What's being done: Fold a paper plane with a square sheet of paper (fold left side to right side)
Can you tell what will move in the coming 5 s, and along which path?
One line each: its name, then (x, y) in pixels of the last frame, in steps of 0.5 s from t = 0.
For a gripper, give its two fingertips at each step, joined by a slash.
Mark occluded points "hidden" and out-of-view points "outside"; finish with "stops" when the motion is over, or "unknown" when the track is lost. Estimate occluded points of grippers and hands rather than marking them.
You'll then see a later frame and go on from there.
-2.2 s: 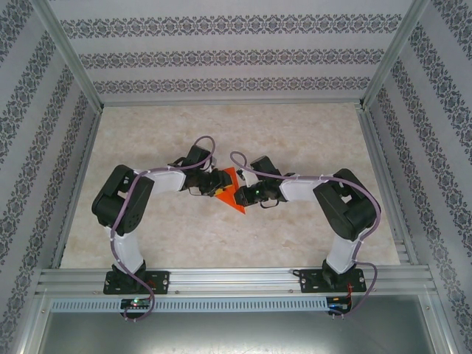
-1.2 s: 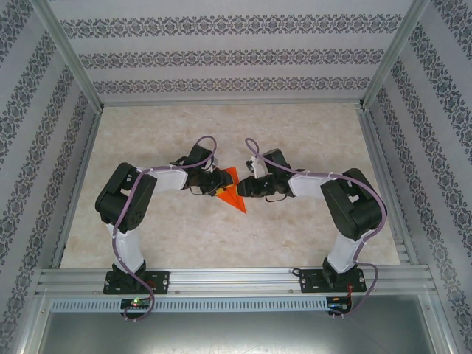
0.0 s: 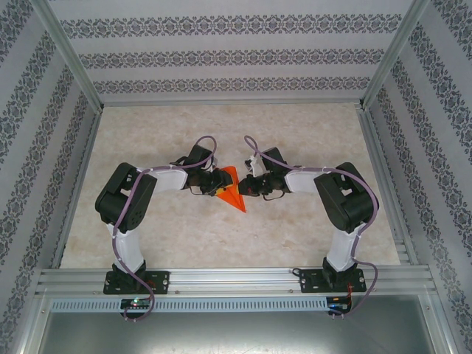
robot's left gripper: (225, 190)/(232, 185) (225, 190)/(232, 185) (225, 190)/(232, 185) (225, 190)/(232, 185) (227, 177)/(233, 173) (234, 184)/(237, 181) (232, 187)/(235, 185) stops
robot's right gripper: (237, 192)/(237, 192) (240, 191)/(240, 191) (241, 192)/(241, 192) (241, 193)/(241, 193) (241, 193)/(241, 193) (240, 193)/(240, 193) (240, 193)/(240, 193) (242, 185)/(246, 185) (233, 198)/(236, 198) (236, 205)/(240, 205) (237, 206)/(241, 206)

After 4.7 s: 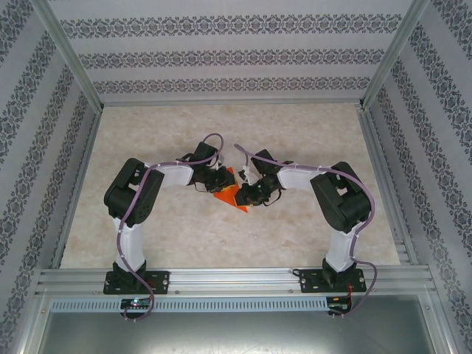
robot's left gripper: (232, 187)/(235, 185) (232, 187)/(235, 185) (233, 190)/(236, 188) (233, 190)/(236, 188) (233, 190)/(236, 188) (233, 186)/(238, 183) (233, 186)/(235, 185) (242, 196)/(242, 196) (241, 199)/(242, 199) (237, 195)/(237, 195) (227, 183)/(227, 183)
robot's right gripper: (236, 205)/(240, 206) (238, 207)/(241, 207) (244, 213)/(246, 213) (254, 221)/(255, 221) (244, 208)/(244, 208) stops

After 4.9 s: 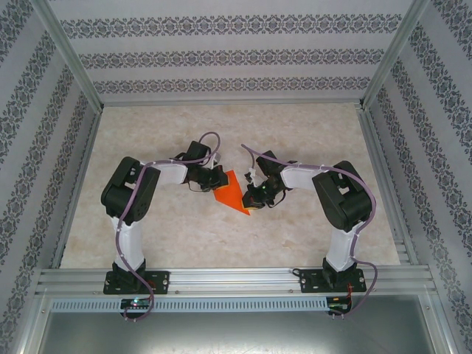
orange paper sheet: (229, 190) (228, 190) (227, 191) (228, 191) (229, 191) (228, 189) (227, 170) (226, 146) stops
robot's left gripper: (228, 184)/(228, 184) (214, 175)/(215, 175) (202, 165)/(203, 164) (206, 176)/(213, 172) (219, 187)/(226, 183) (228, 181)/(230, 180) (226, 156)/(226, 156) (221, 133)/(222, 133) stops
robot's right gripper: (244, 209)/(244, 209) (244, 209)/(244, 209) (242, 209)/(242, 209) (247, 188)/(257, 190) (251, 187)/(262, 189) (255, 184)/(268, 187) (262, 164)/(273, 173) (244, 154)/(246, 161) (242, 147)/(239, 155) (244, 147)/(242, 156) (233, 153)/(231, 159)

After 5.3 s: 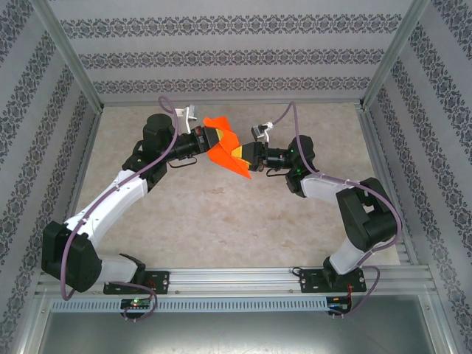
orange paper sheet: (226, 146) (228, 148) (236, 149) (265, 150) hidden hidden (264, 176) stops
robot's left gripper: (222, 134)/(223, 134) (222, 134)/(223, 134) (204, 147)/(218, 144) (166, 149)/(192, 146) (165, 150)/(192, 146) (168, 151)/(194, 147) (169, 153)/(195, 150) (189, 167)/(211, 163) (212, 178)/(231, 174) (237, 188)/(253, 182) (251, 178)/(262, 173)
robot's right gripper: (232, 153)/(231, 157) (233, 157)/(233, 158) (239, 158)/(240, 158) (274, 157)/(274, 157) (278, 161)/(278, 161) (270, 169)/(270, 169) (253, 188)/(264, 175) (252, 181)/(275, 172) (279, 167)/(301, 172) stops

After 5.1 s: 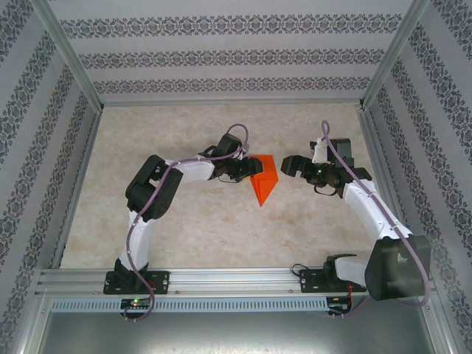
orange paper sheet: (263, 176) (263, 176) (257, 178) (253, 179) (248, 180) (245, 181) (248, 183) (250, 185) stops
robot's left gripper: (252, 175)/(262, 171) (256, 172)/(260, 171) (252, 172)/(252, 172) (236, 174)/(236, 173) (236, 176)/(237, 176) (237, 176)/(237, 176) (231, 179)/(238, 177) (219, 180)/(236, 184) (244, 200)/(261, 210) (243, 203)/(255, 209) (247, 205)/(251, 208)
robot's right gripper: (282, 167)/(301, 174) (282, 170)/(301, 178) (277, 173)/(294, 181) (260, 171)/(271, 177) (249, 170)/(257, 175) (249, 171)/(253, 173) (254, 175)/(254, 175) (258, 177)/(258, 177) stops

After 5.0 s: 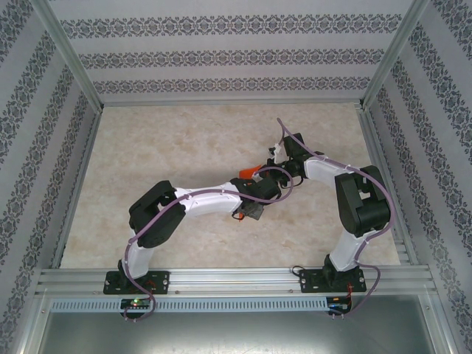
robot's left gripper: (247, 205)/(251, 208) (248, 207)/(249, 208) (254, 206)/(255, 206) (261, 202)/(262, 202) (264, 201)/(264, 201) (264, 200)/(264, 200) (263, 201)/(265, 200) (253, 199)/(260, 195) (248, 186)/(253, 182) (251, 185)/(256, 182) (254, 187)/(258, 184)
robot's right gripper: (256, 180)/(256, 180) (260, 173)/(268, 177) (282, 174)/(293, 179) (274, 187)/(284, 193) (265, 185)/(273, 190) (260, 185)/(266, 189) stops

